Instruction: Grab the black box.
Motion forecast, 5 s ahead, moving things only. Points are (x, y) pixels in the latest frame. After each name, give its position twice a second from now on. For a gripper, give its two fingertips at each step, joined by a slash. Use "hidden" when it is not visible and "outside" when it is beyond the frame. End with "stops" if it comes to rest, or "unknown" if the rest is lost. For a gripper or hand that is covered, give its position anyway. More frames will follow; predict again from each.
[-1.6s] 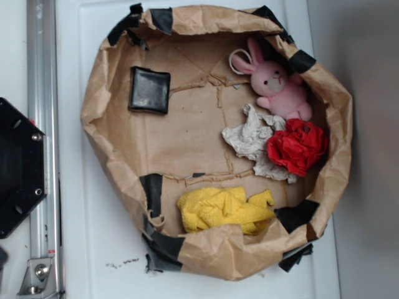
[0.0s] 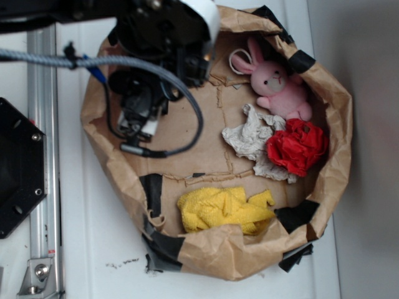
black box: (150, 90) (150, 90) hidden hidden hidden hidden (151, 108) (155, 110) (155, 111) stops
black robot gripper: (128, 72)/(184, 84) (144, 104)/(199, 117) (131, 97)/(181, 109) (129, 97)/(178, 111) (126, 90)/(175, 103) (118, 79)/(167, 92) (120, 69)/(168, 81) (136, 64)/(182, 76) (134, 72)/(181, 84) (132, 79)/(180, 92) (139, 90)/(185, 103)

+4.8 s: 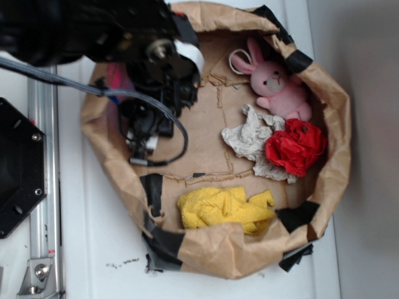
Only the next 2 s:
black robot gripper: (131, 84)/(180, 97) (146, 97)/(189, 109) (141, 97)/(186, 109) (137, 97)/(183, 109) (134, 97)/(181, 109)

